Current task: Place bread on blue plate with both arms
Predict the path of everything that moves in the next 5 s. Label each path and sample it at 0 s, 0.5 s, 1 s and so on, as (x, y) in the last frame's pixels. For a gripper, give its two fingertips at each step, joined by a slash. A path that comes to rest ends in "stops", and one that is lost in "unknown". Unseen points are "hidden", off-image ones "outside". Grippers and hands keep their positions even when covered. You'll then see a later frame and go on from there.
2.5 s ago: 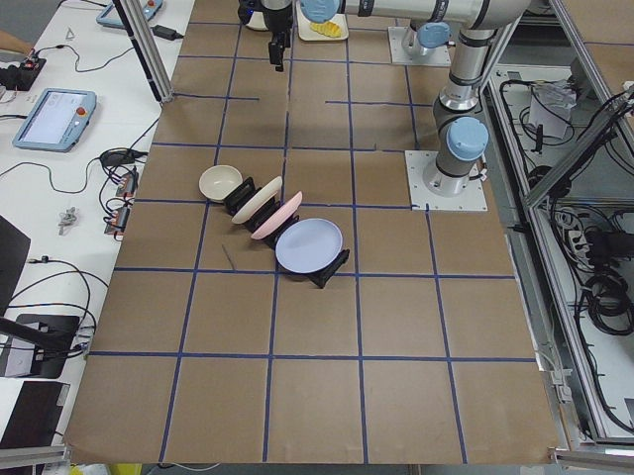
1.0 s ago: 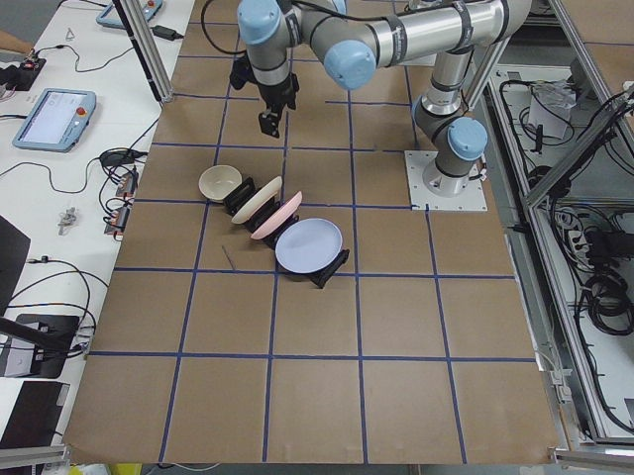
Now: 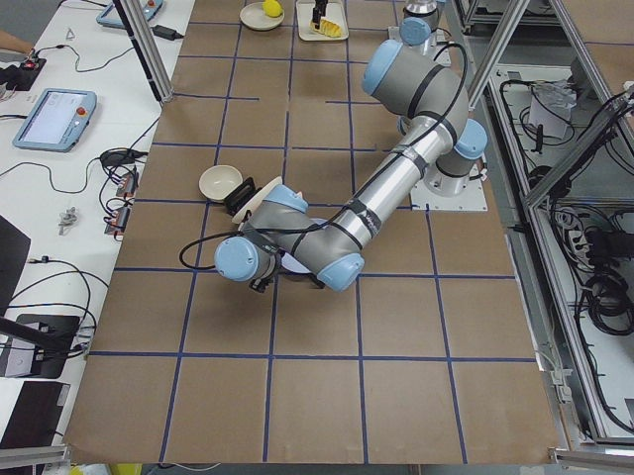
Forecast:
blue plate: (309, 245) (309, 245) (309, 245) (309, 245) (309, 244) (310, 229) (312, 203) (308, 168) (298, 124) (288, 80) (284, 70)
yellow bread: (326, 28) (326, 27) (325, 22) (325, 16) hidden hidden hidden hidden hidden (320, 7) (321, 11)
robot's left gripper: (272, 277)/(288, 249) (275, 279)/(288, 252) (280, 280)/(292, 254) (289, 280)/(298, 257) (295, 272)/(296, 268) (291, 256)/(291, 254) (300, 234)/(301, 232) (294, 190)/(294, 188) (274, 130)/(275, 128) (274, 90)/(274, 88) (279, 80)/(279, 78)
robot's right gripper: (318, 29)/(324, 18) (318, 34)/(323, 22) (319, 31)/(320, 27) (319, 21)/(319, 19) outside outside outside outside (313, 5)/(313, 4) (314, 13)/(313, 11) (315, 21)/(314, 19)

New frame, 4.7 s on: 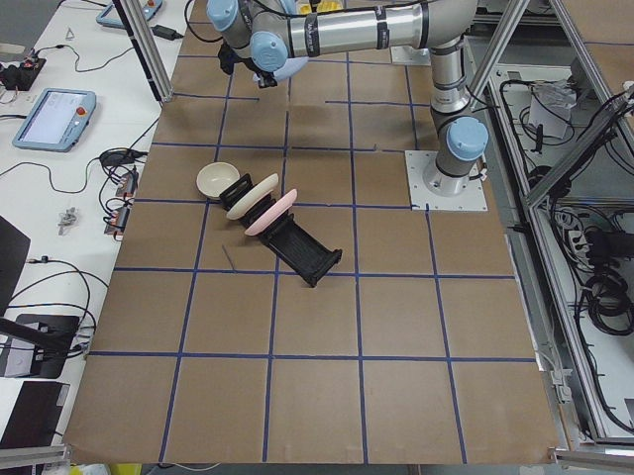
blue plate: (283, 61) (285, 76) (287, 90) stops
yellow bread: (320, 7) (321, 14) (323, 21) (315, 36) (305, 53) (293, 70) (286, 82) (286, 87) (287, 93) stops
robot's left gripper: (276, 85)/(276, 84) (282, 78)/(282, 76) (292, 92)/(289, 78) (280, 116)/(279, 94) (263, 115)/(263, 91) (259, 91)/(259, 64) (265, 89)/(265, 63) (265, 89)/(265, 63) (266, 89)/(266, 63) (267, 80)/(269, 54) (271, 59)/(276, 36)
robot's right gripper: (314, 15)/(313, 14) (315, 26)/(314, 24) (314, 28)/(313, 27) (314, 42)/(313, 40) (297, 62)/(297, 61) (282, 80)/(281, 79) (281, 83)/(280, 82) (286, 88)/(281, 80) (290, 86)/(282, 73) (297, 40)/(292, 28) (308, 10)/outside

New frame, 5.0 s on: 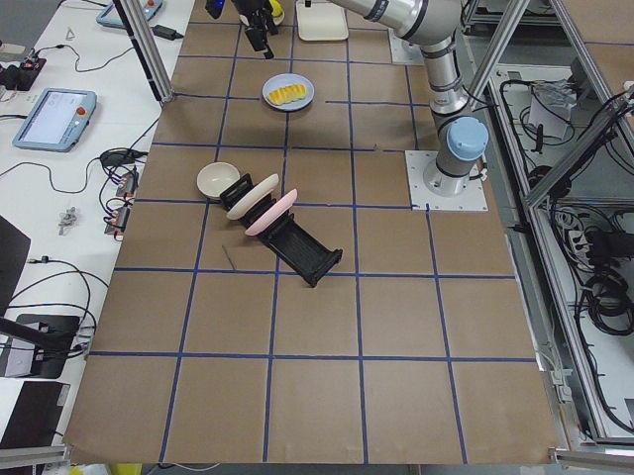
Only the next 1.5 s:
robot's left gripper: (272, 59)/(276, 36) (275, 51)/(280, 31) (280, 55)/(285, 34) (298, 72)/(303, 52)
robot's right gripper: (308, 9)/outside outside outside outside

